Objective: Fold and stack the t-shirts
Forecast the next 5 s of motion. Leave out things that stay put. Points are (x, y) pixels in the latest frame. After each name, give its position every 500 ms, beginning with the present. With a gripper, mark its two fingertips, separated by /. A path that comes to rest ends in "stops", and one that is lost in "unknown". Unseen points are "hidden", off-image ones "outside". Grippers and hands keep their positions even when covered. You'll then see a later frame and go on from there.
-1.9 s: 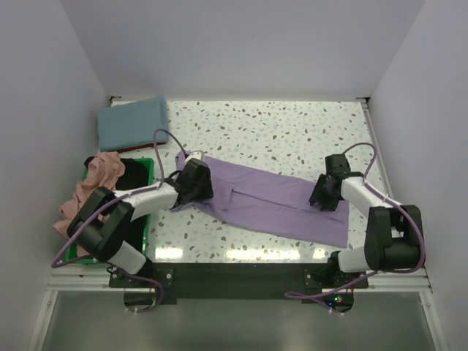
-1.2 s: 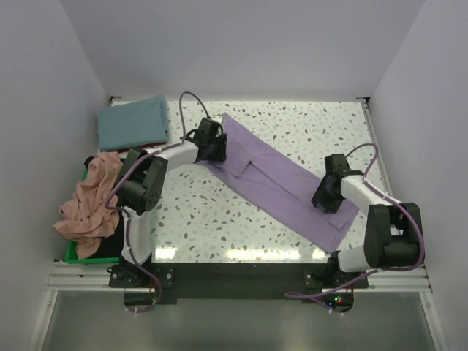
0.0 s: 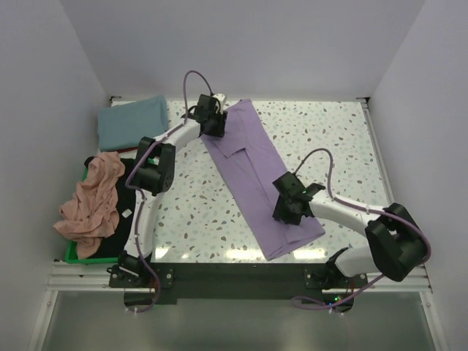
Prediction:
purple t-shirt: (258, 180) (244, 182) (237, 182) (232, 182) stops
robot's left gripper: (214, 132)/(223, 134) (216, 126)/(226, 129) (217, 124)/(231, 128) (208, 108)/(227, 113) (191, 202)/(212, 205) (186, 236)/(207, 236) (190, 247)/(209, 246) (202, 252)/(211, 251) (206, 255)/(208, 255) (205, 255)/(208, 255) (202, 257)/(207, 256)
robot's right gripper: (275, 219)/(285, 222) (234, 232)/(244, 233) (225, 233)/(235, 233) (246, 233)/(259, 231) (253, 249)/(267, 248) (253, 254)/(264, 253) (257, 255)/(263, 255) (257, 255)/(263, 255) (260, 256)/(263, 256) (263, 257)/(268, 257) (264, 257)/(266, 257)

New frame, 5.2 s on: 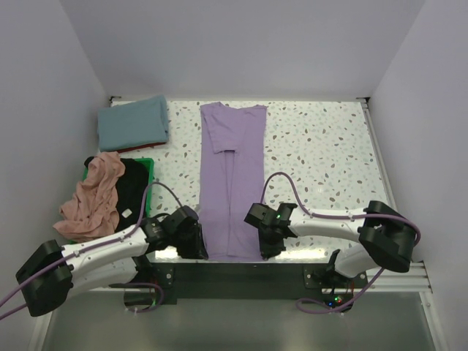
purple t-shirt: (232, 182) (232, 182) (232, 182) (233, 180) (233, 173) (233, 165) (233, 158) (233, 154) (232, 151) stops
robot's left gripper: (202, 257)/(206, 256) (198, 257)/(203, 256) (202, 255)/(202, 255) (200, 245)/(200, 245) (200, 234)/(200, 234) (199, 210)/(199, 210) (202, 178)/(202, 178) (205, 160)/(205, 160) (204, 154)/(204, 154) (193, 151)/(209, 147) (208, 158)/(226, 157)
robot's right gripper: (264, 257)/(266, 257) (264, 257)/(266, 257) (266, 256)/(266, 256) (269, 248)/(269, 248) (272, 232)/(272, 232) (266, 208)/(266, 208) (264, 178)/(264, 178) (264, 159)/(264, 159) (263, 150)/(263, 150) (255, 147)/(266, 149) (252, 147)/(266, 149)

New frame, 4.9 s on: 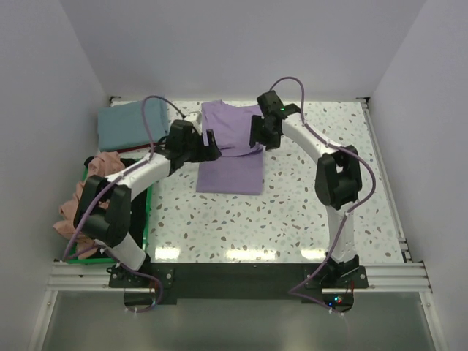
purple t-shirt: (231, 149) (233, 149) (235, 153) (234, 161) (233, 169) (229, 176) (229, 176) (231, 177) (231, 182) (229, 185) (229, 186)
robot's left gripper: (202, 155)/(220, 153) (220, 182)/(236, 182) (225, 193)/(241, 195) (223, 200)/(240, 203) (223, 210)/(240, 213) (214, 215)/(233, 219) (223, 219)/(240, 225) (231, 223)/(248, 230) (229, 229)/(246, 237) (219, 217)/(240, 224) (193, 222)/(213, 222)
robot's right gripper: (252, 147)/(266, 148) (245, 157)/(258, 158) (232, 167)/(245, 167) (231, 164)/(244, 164) (227, 151)/(240, 152) (231, 160)/(245, 161) (221, 187)/(235, 186) (220, 181)/(233, 180) (223, 163)/(236, 163) (249, 164)/(264, 164) (260, 221)/(273, 221)

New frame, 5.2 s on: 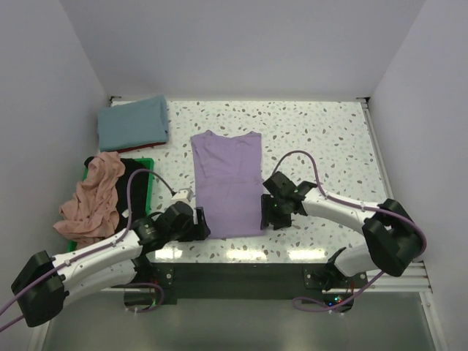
robot's left gripper: (191, 232)/(209, 231) (189, 236)/(206, 234) (192, 237)/(205, 234) (195, 237)/(203, 235) (200, 236)/(205, 235) (200, 237)/(203, 236) (198, 238)/(203, 237) (196, 239)/(200, 238) (199, 238)/(199, 238) (199, 234)/(199, 234) (201, 220)/(201, 220)
robot's right gripper: (261, 227)/(273, 228) (258, 231)/(265, 231) (259, 231)/(263, 231) (259, 231)/(263, 231) (257, 231)/(265, 232) (260, 232)/(265, 233) (262, 233)/(263, 233) (262, 233)/(263, 233) (263, 233)/(264, 233) (272, 236)/(273, 236) (277, 218)/(278, 219)

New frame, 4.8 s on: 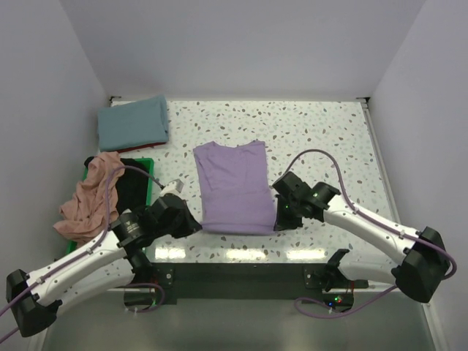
purple t-shirt: (235, 189) (234, 179) (236, 172) (237, 169) (237, 166) (235, 163) (233, 161) stops
robot's left gripper: (200, 227)/(200, 227) (203, 210)/(203, 210) (206, 184)/(206, 184) (203, 167)/(203, 167) (199, 160)/(199, 160) (195, 149)/(195, 149) (194, 148)/(195, 148) (179, 150)/(194, 143) (191, 174)/(205, 167) (199, 176)/(211, 169) (197, 173)/(209, 165)
robot's right gripper: (276, 229)/(277, 229) (277, 201)/(277, 201) (276, 167)/(276, 167) (269, 148)/(270, 148) (263, 139)/(263, 139) (257, 132)/(258, 132) (254, 133)/(257, 134) (252, 131)/(267, 133) (241, 151)/(254, 153) (240, 162)/(252, 164) (240, 162)/(252, 164)

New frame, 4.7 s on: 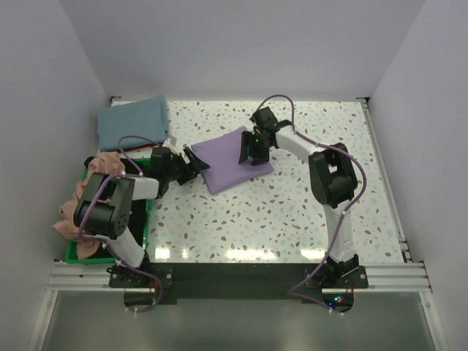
purple t-shirt: (232, 159) (228, 158) (224, 157) (220, 156) (205, 145) (189, 134) (176, 123) (163, 113) (153, 106) (142, 113) (135, 119)
robot's left gripper: (196, 174)/(208, 166) (204, 169)/(216, 162) (206, 166)/(206, 166) (192, 155)/(192, 155) (179, 134)/(179, 134) (166, 114)/(166, 114) (156, 95)/(156, 95) (147, 87)/(147, 87) (135, 82)/(135, 82) (116, 101)/(116, 101) (86, 113)/(111, 108)
robot's right gripper: (240, 162)/(252, 164) (240, 162)/(252, 164) (240, 164)/(252, 166) (243, 167)/(256, 168) (245, 169)/(258, 170) (248, 172)/(261, 174) (250, 177)/(264, 179) (253, 181)/(266, 183) (254, 183)/(267, 185) (254, 180)/(267, 181) (258, 182)/(272, 183)

